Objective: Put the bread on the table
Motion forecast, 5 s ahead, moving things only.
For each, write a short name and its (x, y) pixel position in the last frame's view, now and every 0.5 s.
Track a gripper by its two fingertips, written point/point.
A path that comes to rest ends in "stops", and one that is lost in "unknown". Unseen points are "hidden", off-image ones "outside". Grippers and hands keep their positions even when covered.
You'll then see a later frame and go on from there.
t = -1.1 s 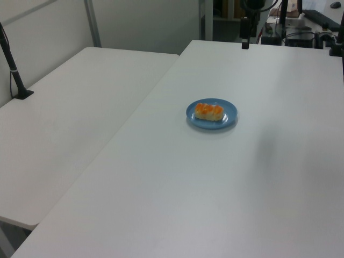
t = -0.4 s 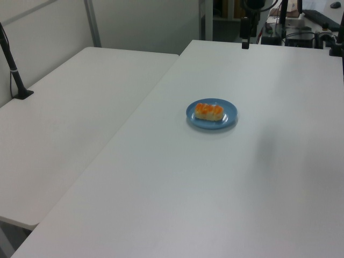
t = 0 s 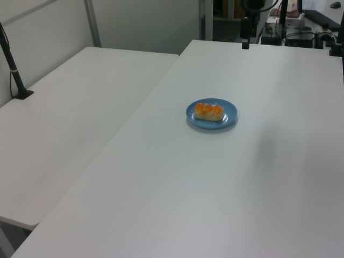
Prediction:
orange-topped bread: (209, 112) (209, 112) (209, 112) (209, 112) (209, 112) (209, 112) (208, 108) (217, 93) (231, 78) (233, 84) (233, 85)
gripper: (253, 37)/(246, 49) (247, 42)/(241, 53) (225, 66)/(220, 78) (216, 93)/(210, 105) (213, 104)/(207, 116) (212, 111)/(208, 118) (210, 109)/(207, 115) (215, 89)/(213, 94) (233, 78)/(232, 83) (235, 84)/(234, 90) (235, 79)/(232, 90)

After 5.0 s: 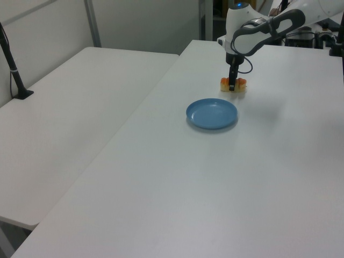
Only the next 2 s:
gripper: (235, 79)/(233, 90) (227, 70)/(222, 82) (235, 53)/(229, 64) (250, 38)/(243, 50) (251, 37)/(244, 48)

